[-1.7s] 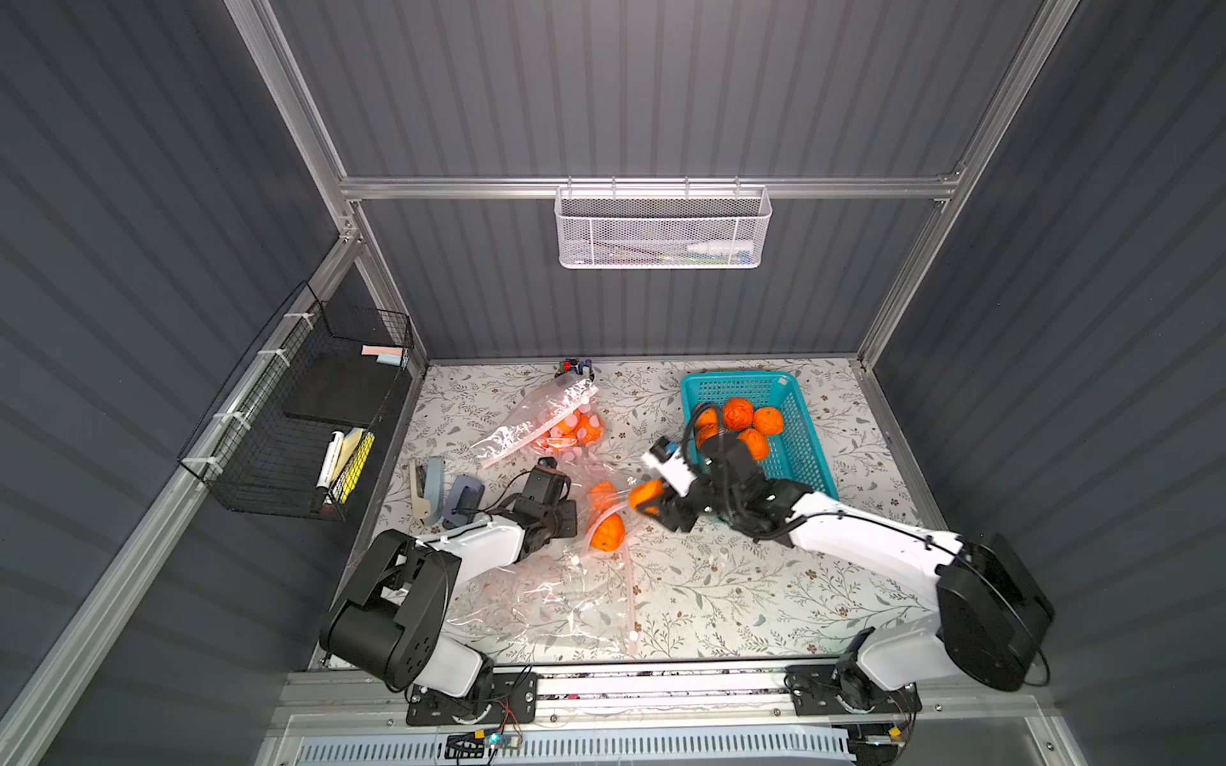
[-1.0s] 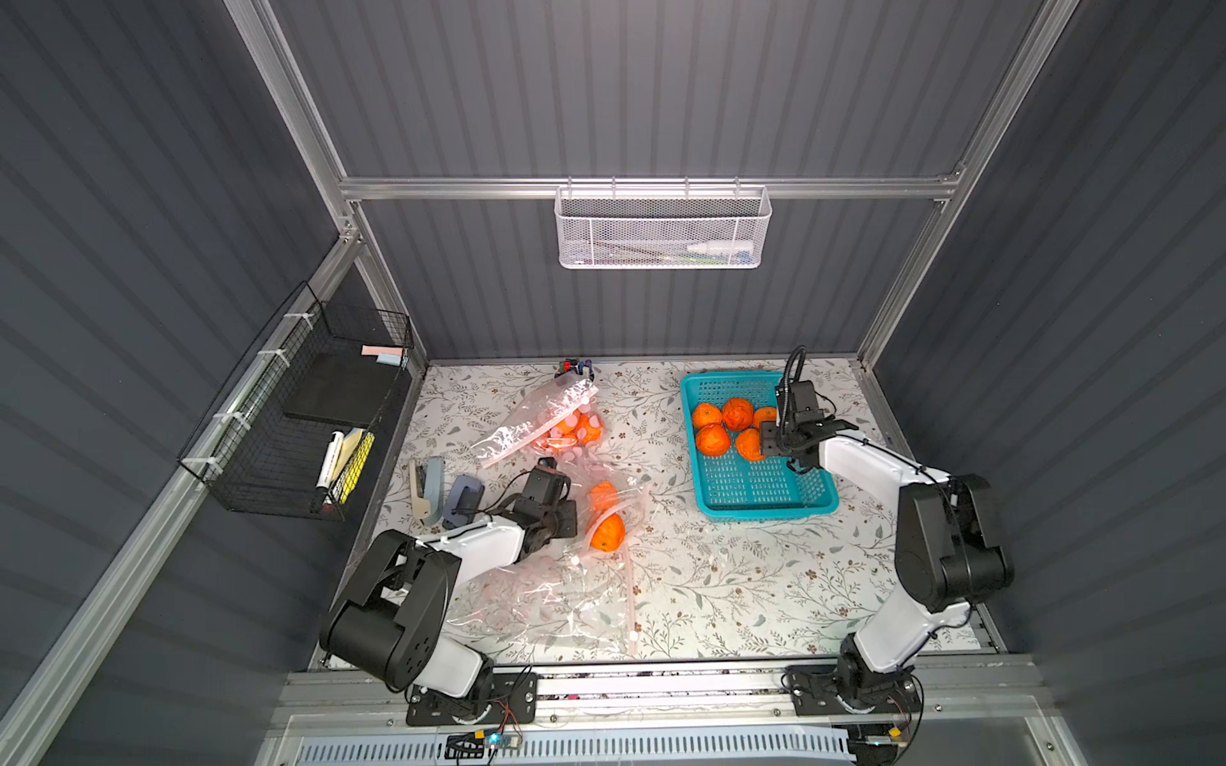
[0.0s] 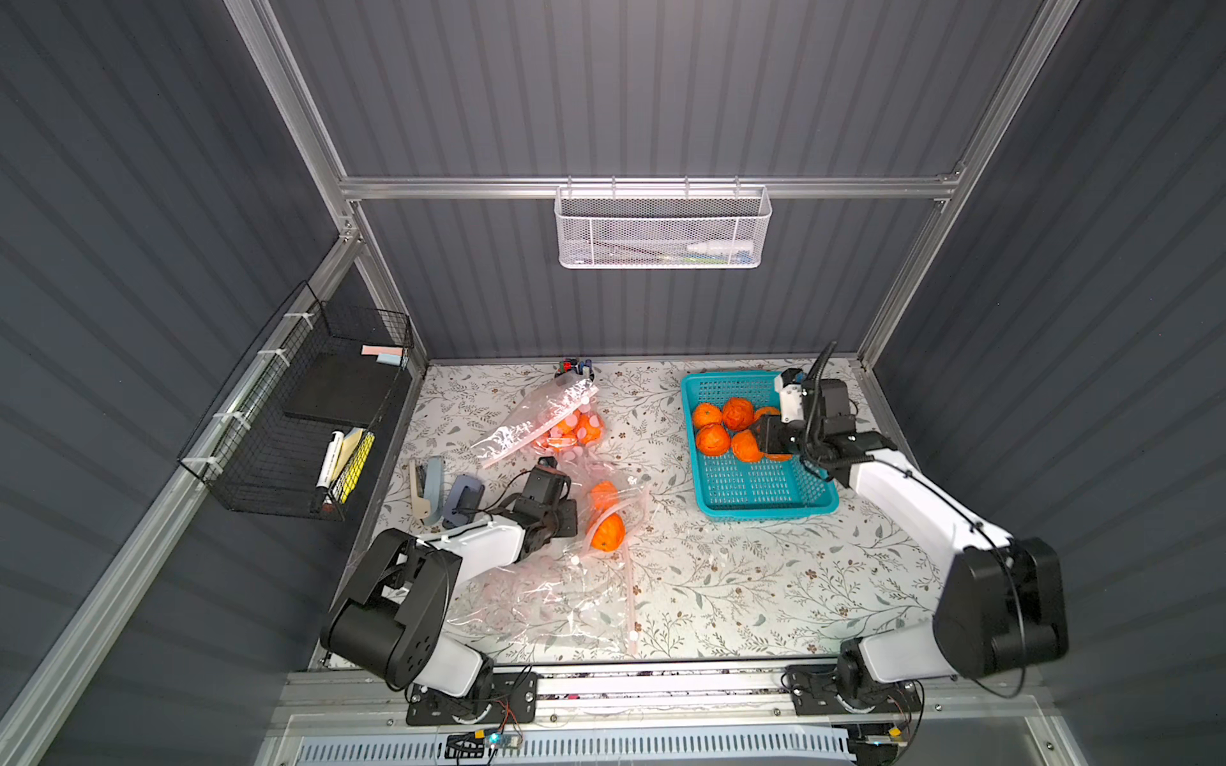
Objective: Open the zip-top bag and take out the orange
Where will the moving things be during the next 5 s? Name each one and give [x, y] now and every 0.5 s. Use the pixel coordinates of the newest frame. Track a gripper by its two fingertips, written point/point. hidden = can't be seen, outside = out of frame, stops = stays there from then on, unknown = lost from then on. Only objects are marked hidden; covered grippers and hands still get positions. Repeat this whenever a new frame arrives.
orange: [607, 532] [606, 532] [606, 531] [601, 528] [622, 524] [684, 483] [720, 458] [718, 465] [726, 467] stops
robot's right gripper: [751, 427]/[772, 427] [633, 556]/[643, 535] [602, 544]/[620, 514] [594, 537]/[609, 513] [613, 551]/[626, 527] [702, 456]/[723, 445] [715, 455]/[735, 462] [708, 461]/[728, 471] [726, 439]/[747, 444] [625, 535]/[632, 522] [606, 525]/[620, 503]

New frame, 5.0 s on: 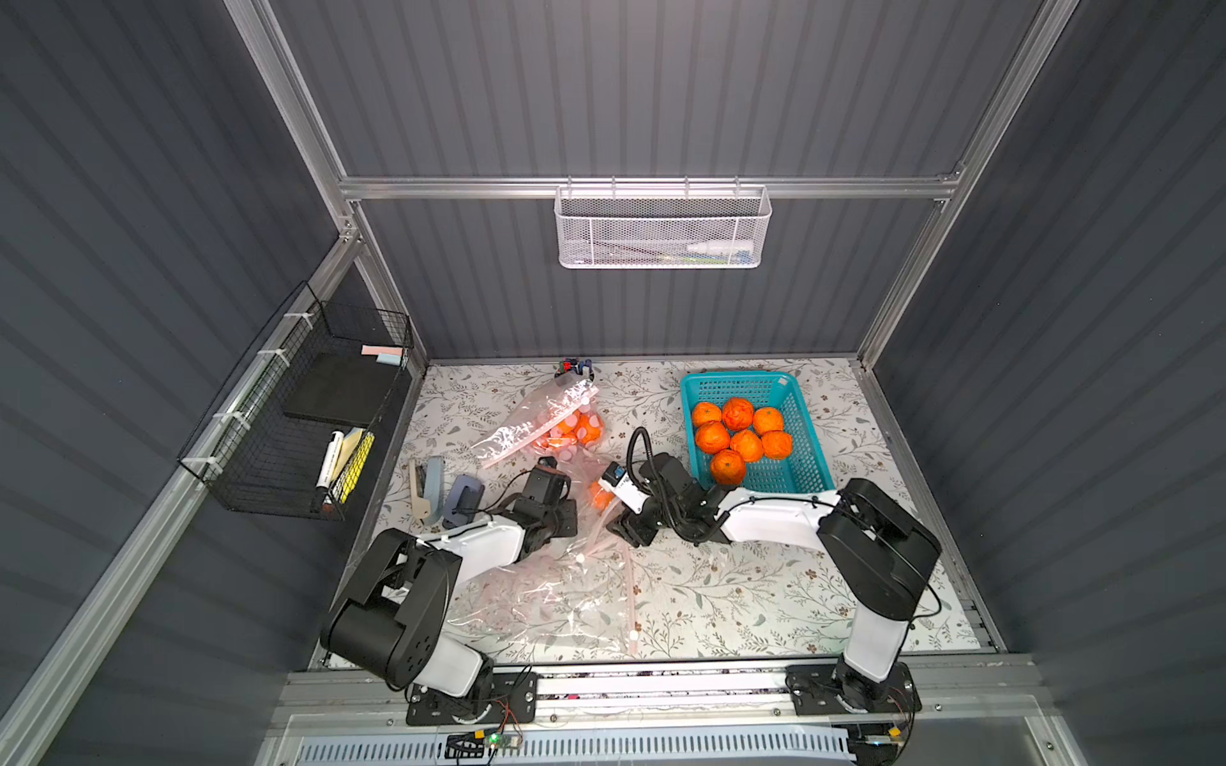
orange: [603, 496] [599, 486] [598, 480] [617, 494] hidden hidden [759, 465] stops
robot's left gripper: [563, 514]/[563, 514] [563, 514]/[563, 514] [563, 514]/[563, 514] [563, 514]/[563, 514] [563, 514]/[563, 514] [562, 515]/[563, 515] [562, 515]/[563, 515] [562, 515]/[563, 515] [563, 515]/[563, 515] [563, 463]/[564, 463] [526, 493]/[566, 480]
robot's right gripper: [606, 525]/[620, 503] [591, 498]/[614, 473] [576, 485]/[596, 464] [597, 495]/[613, 476] [668, 475]/[688, 460] [757, 458]/[782, 459] [745, 465]/[769, 468] [735, 464]/[760, 468] [747, 444]/[779, 448] [741, 440]/[769, 442] [661, 436]/[684, 427]

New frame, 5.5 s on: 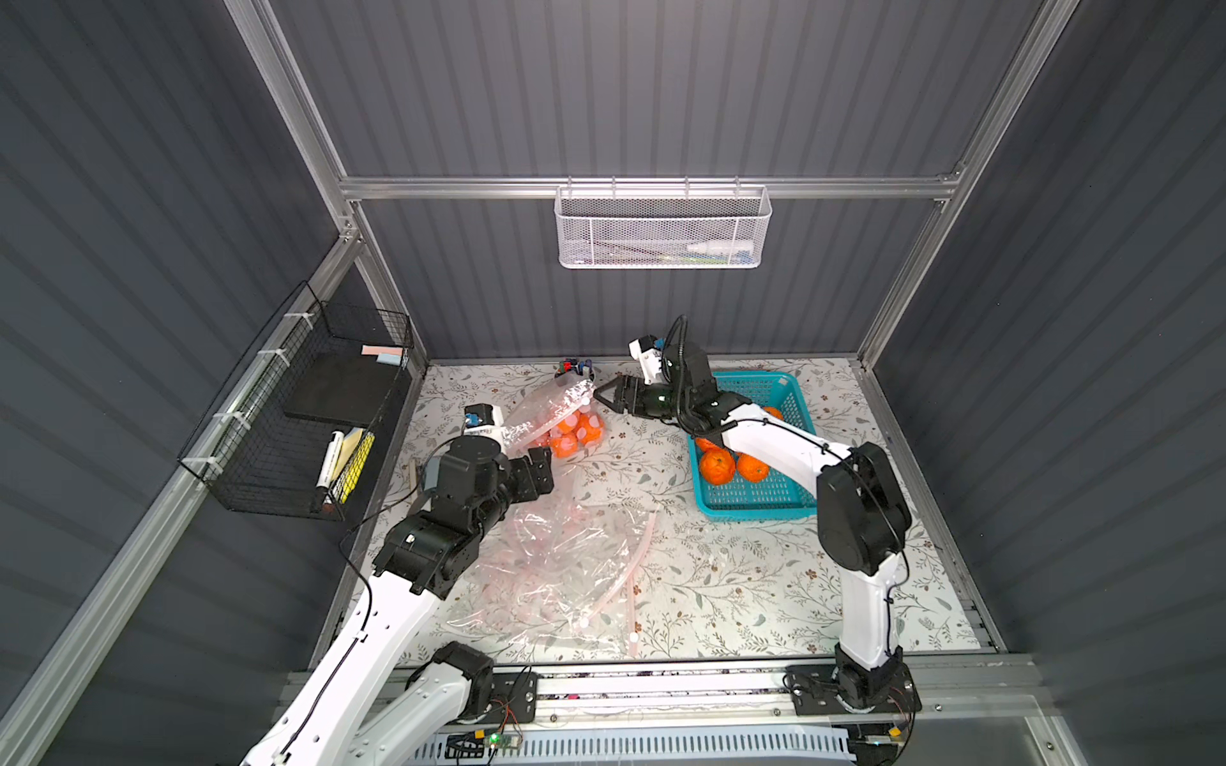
dotted zip-top bag of oranges: [552, 421] [557, 421] [562, 422] [568, 426] [573, 429] [575, 431] [575, 431] [575, 431] [580, 436] [585, 439] [590, 433]
robot's left gripper: [503, 458]/[549, 451] [501, 452]/[545, 449] [523, 402]/[558, 408] [558, 376]/[586, 403] [582, 398]/[592, 419] [583, 388]/[593, 408] [588, 398]/[592, 405] [589, 400]/[591, 404] [585, 401]/[588, 406] [584, 405]/[588, 409] [570, 412]/[575, 418]
robot's right gripper: [595, 393]/[613, 396] [578, 390]/[583, 392] [586, 382]/[586, 382] [592, 392]/[592, 393] [591, 396]/[591, 397] [590, 395]/[590, 397] [590, 399]/[591, 400] [593, 397]/[593, 398] [596, 396]/[596, 396] [599, 396]/[599, 397] [632, 369]/[632, 369]

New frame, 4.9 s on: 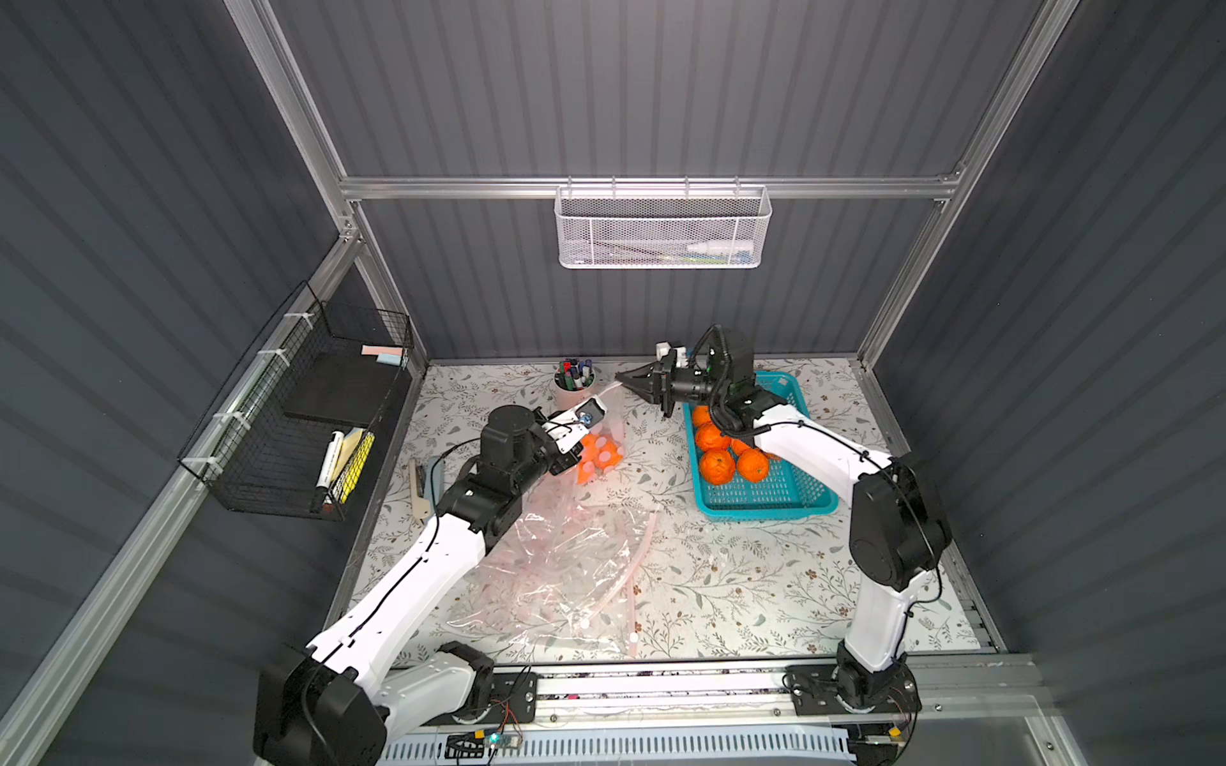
robot's left gripper: [574, 410]/[578, 415] [559, 413]/[573, 428] [572, 364]/[591, 389] [588, 378]/[602, 405] [578, 381]/[590, 409] [584, 382]/[594, 405] [590, 393]/[592, 398] [590, 400]/[592, 405] [570, 404]/[574, 410] [565, 413]/[569, 419] [549, 347]/[584, 387]
robot's right gripper: [619, 378]/[619, 379] [632, 367]/[632, 367] [630, 374]/[631, 374] [631, 375]/[631, 376] [630, 376]/[630, 377] [628, 378]/[628, 378] [627, 379]/[627, 379] [628, 376]/[628, 377] [654, 359]/[654, 360] [657, 355]/[657, 355] [648, 369]/[648, 369]

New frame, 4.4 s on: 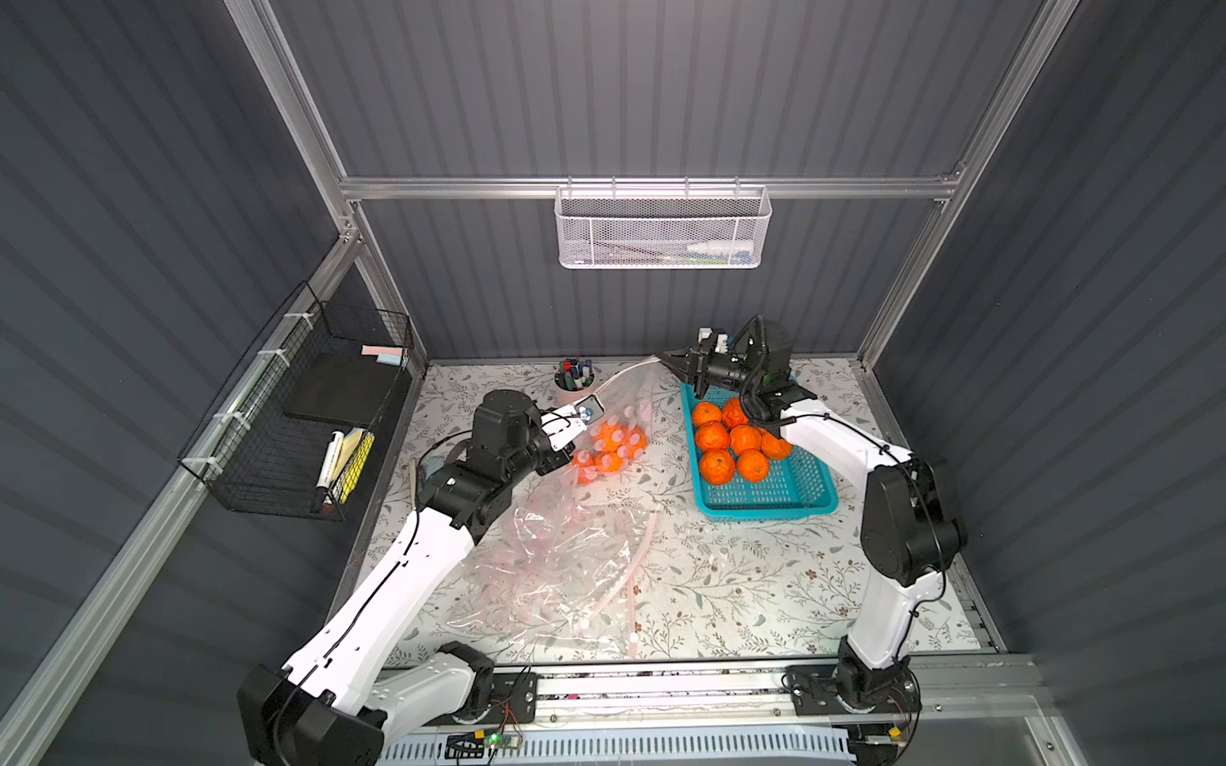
dotted zip-top bag of oranges: [609, 425] [606, 430] [603, 435] [604, 435] [605, 435] [605, 435] [605, 435] [606, 432] [583, 398] [535, 357] [516, 367]
robot's left gripper: [565, 411]/[569, 418] [551, 375]/[582, 412] [589, 360]/[612, 392] [592, 370]/[612, 400] [580, 384]/[600, 414] [578, 391]/[595, 414] [578, 391]/[592, 409] [586, 407]/[587, 407] [554, 319]/[555, 320] [488, 277]/[489, 277] [471, 278]/[473, 279]
robot's right gripper: [657, 355]/[657, 355] [650, 362]/[650, 362] [647, 373]/[647, 374] [644, 375]/[644, 376] [644, 376]/[644, 376] [644, 376]/[644, 376] [644, 376]/[644, 376] [643, 374]/[643, 379] [671, 357]/[671, 371] [615, 499]/[619, 495] [553, 631]/[559, 620]

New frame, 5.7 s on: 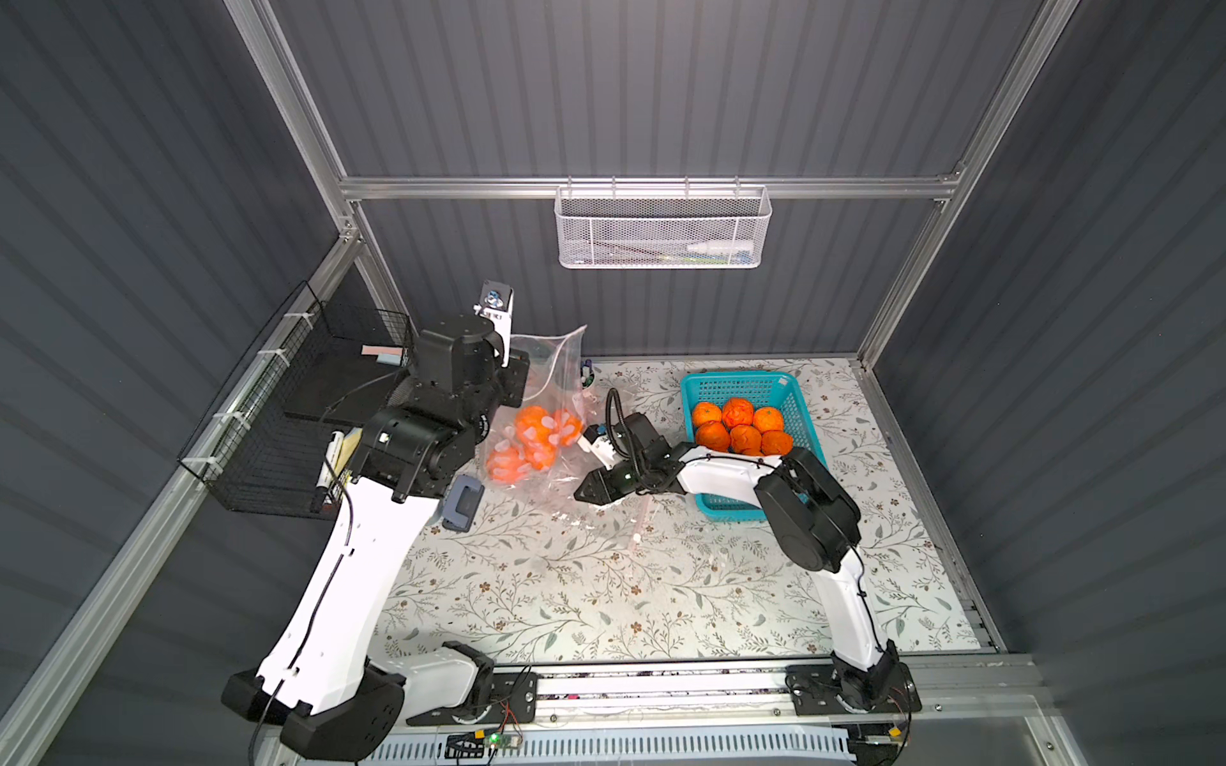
clear zip-top bag with pink seal: [584, 473] [607, 452] stops
dotted zip-top bag of oranges: [533, 412] [560, 468] [577, 501] [580, 510] [580, 512] [580, 513] [579, 514] [581, 513] [586, 510] [589, 518] [590, 525]
robot's left gripper: [498, 346]/[500, 346] [577, 443]/[578, 443] [621, 466]/[622, 467] [627, 471]/[628, 471] [630, 470]/[630, 470] [630, 471]/[631, 471] [632, 473]/[634, 473] [587, 457]/[624, 460] [561, 492]/[589, 491] [576, 495]/[603, 496] [531, 512]/[572, 504]
robot's right gripper: [573, 495]/[581, 491] [634, 472]/[643, 469] [645, 487]/[647, 486] [633, 479]/[636, 479] [628, 492]/[631, 492] [628, 488]/[631, 488] [620, 472]/[625, 473] [634, 510]/[638, 510] [622, 498]/[629, 496] [613, 500]/[617, 499] [630, 532]/[634, 530]

